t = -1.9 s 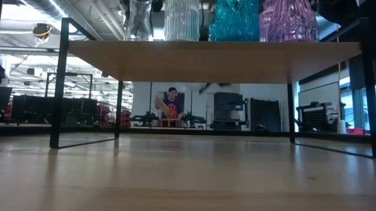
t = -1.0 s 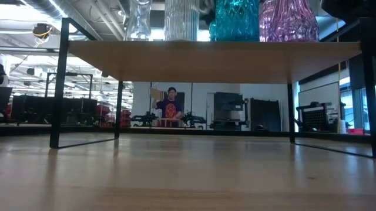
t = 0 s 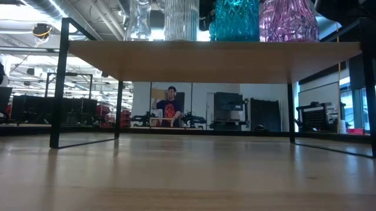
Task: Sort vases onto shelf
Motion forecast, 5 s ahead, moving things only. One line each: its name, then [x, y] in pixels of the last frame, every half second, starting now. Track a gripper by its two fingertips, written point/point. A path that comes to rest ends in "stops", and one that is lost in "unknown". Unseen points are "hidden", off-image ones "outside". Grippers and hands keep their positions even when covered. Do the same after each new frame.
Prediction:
right gripper: [175, 56]/[194, 56] [175, 56]/[194, 56] [174, 51]/[194, 51] [174, 50]/[193, 50] [174, 50]/[193, 50] [175, 48]/[194, 48] [176, 46]/[196, 46] outside outside outside outside

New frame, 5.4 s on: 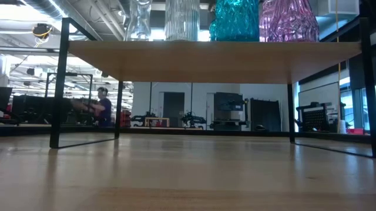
clear diamond-pattern glass vase: hidden hidden hidden hidden hidden hidden [110, 0] [118, 3] [127, 6] [126, 9] [125, 12]

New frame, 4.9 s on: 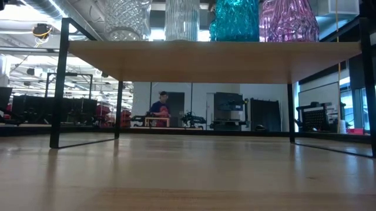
clear diamond-pattern glass vase: [125, 12] [123, 12] [116, 13] stops
left gripper: outside outside outside outside outside outside outside outside outside [82, 36]/[106, 25] [77, 64]/[104, 51]
right gripper: outside outside outside outside outside outside outside outside outside [290, 42]/[314, 47] [297, 71]/[326, 81]

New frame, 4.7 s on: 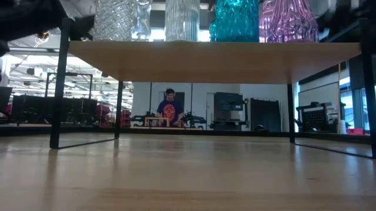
left gripper: [81, 47]/[106, 36] [75, 76]/[103, 61] [69, 85]/[102, 65] [63, 94]/[101, 70] [55, 106]/[88, 90] [47, 119]/[72, 114] stops
right gripper: [291, 53]/[317, 60] [300, 83]/[333, 94] [303, 98]/[331, 107] [306, 113]/[329, 119] [318, 128]/[332, 132] [332, 144]/[336, 146] stops

